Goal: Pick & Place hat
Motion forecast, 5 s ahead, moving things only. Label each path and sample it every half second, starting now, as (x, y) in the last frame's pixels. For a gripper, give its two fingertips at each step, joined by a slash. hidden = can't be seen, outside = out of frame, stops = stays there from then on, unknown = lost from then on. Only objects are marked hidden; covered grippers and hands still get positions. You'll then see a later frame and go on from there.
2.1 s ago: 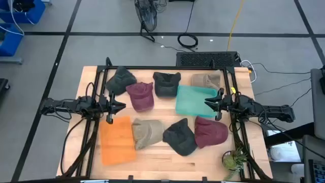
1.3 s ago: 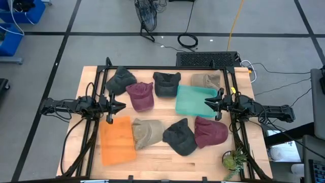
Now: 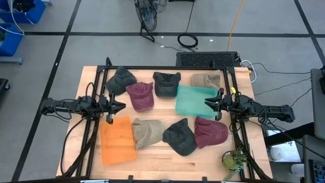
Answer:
robot's left gripper: (127, 105)/(127, 107) (127, 105)/(127, 107) (127, 105)/(127, 107) (127, 105)/(127, 107) (125, 102)/(125, 104) (123, 100)/(123, 101) (129, 101)/(129, 102) (140, 103)/(140, 106) (147, 103)/(148, 113) (151, 113)/(151, 122) (168, 122)/(168, 131)
robot's right gripper: (203, 103)/(203, 102) (203, 103)/(203, 102) (203, 103)/(203, 102) (203, 103)/(203, 102) (204, 102)/(204, 100) (204, 101)/(205, 99) (205, 100)/(206, 98) (204, 101)/(205, 98) (200, 105)/(200, 100) (193, 108)/(193, 103) (195, 98)/(196, 93)

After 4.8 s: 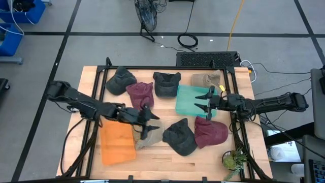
beige cap: (147, 133) (147, 133) (147, 133) (147, 133) (147, 133) (147, 133) (147, 133) (151, 129) (149, 123) (137, 128) (124, 139)
robot's left gripper: (161, 120)/(161, 128) (167, 125)/(167, 134) (151, 129)/(154, 135) (148, 129)/(151, 134) (143, 128)/(148, 133) (146, 133)/(151, 137) (145, 131)/(150, 136) (150, 133)/(150, 133) (148, 122)/(148, 122) (131, 131)/(131, 132) (118, 143)/(118, 144)

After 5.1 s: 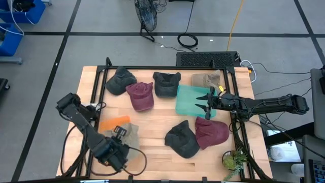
beige cap: (122, 141) (114, 136) (116, 136) stops
robot's left gripper: (115, 142)/(115, 143) (107, 138)/(107, 138) (111, 136)/(111, 136) (110, 137)/(110, 137) (111, 136)/(109, 140) (122, 136)/(121, 141) (128, 123)/(129, 127) (129, 127)/(129, 131) (140, 115)/(140, 119) (153, 113)/(154, 117) (162, 118)/(163, 122)

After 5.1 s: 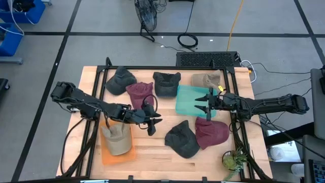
beige cap: (206, 81) (206, 81) (206, 81) (206, 81) (206, 81) (206, 80) (206, 77) (203, 78) (192, 88) (181, 99) (176, 104)
robot's left gripper: (162, 116)/(163, 119) (166, 114)/(167, 118) (168, 114)/(169, 118) (168, 118)/(168, 122) (167, 118)/(167, 122) (165, 119)/(166, 123) (164, 119)/(164, 123) (163, 119)/(164, 123) (163, 118)/(163, 122) (164, 120)/(163, 126) (167, 117)/(167, 124)
robot's right gripper: (194, 105)/(194, 100) (197, 86)/(200, 82) (202, 78)/(208, 76) (202, 79)/(209, 78) (201, 78)/(206, 77) (202, 78)/(205, 78) (202, 77)/(203, 77) (202, 73)/(202, 73) (190, 90)/(190, 90) (182, 109)/(182, 109) (180, 105)/(180, 105)

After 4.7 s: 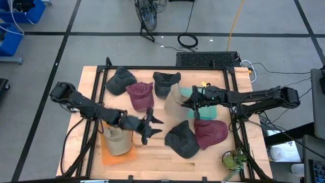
beige cap: (177, 103) (176, 105) (174, 105) (171, 104) (168, 105) (169, 114) (170, 123) (152, 120) (137, 125) (123, 121) (118, 123)
robot's left gripper: (165, 123)/(163, 131) (170, 117)/(170, 123) (174, 112)/(175, 115) (172, 111)/(172, 111) (162, 115)/(163, 115) (154, 114)/(155, 114) (156, 117)/(156, 118) (135, 117)/(135, 117) (120, 118)/(120, 119) (109, 115)/(109, 115) (106, 117)/(106, 117)
robot's right gripper: (180, 104)/(180, 104) (180, 105)/(180, 105) (180, 106)/(180, 106) (181, 107)/(180, 106) (182, 108)/(182, 103) (187, 107)/(186, 103) (188, 109)/(188, 104) (189, 109)/(189, 105) stops

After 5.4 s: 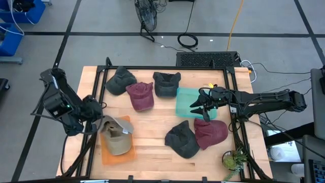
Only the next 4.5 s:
beige cap: (117, 137) (117, 137) (117, 137) (119, 135) (120, 133) (119, 138) (122, 143) (123, 147) stops
beige cap: (114, 126) (113, 121) (114, 121) (116, 118) (117, 119) (116, 126) (119, 132) (121, 139) (124, 149) (124, 148)
orange tray: (117, 140) (117, 140) (117, 140) (119, 138) (120, 135) (119, 139) (121, 143) (122, 146) stops
robot's left gripper: (105, 116)/(105, 116) (104, 111)/(104, 112) (104, 111)/(104, 112) (105, 107)/(106, 107) (105, 109)/(105, 110) (111, 117)/(111, 118) (115, 122)/(115, 125) (119, 133)/(119, 137) (126, 147)/(126, 151) (125, 146)/(126, 150)

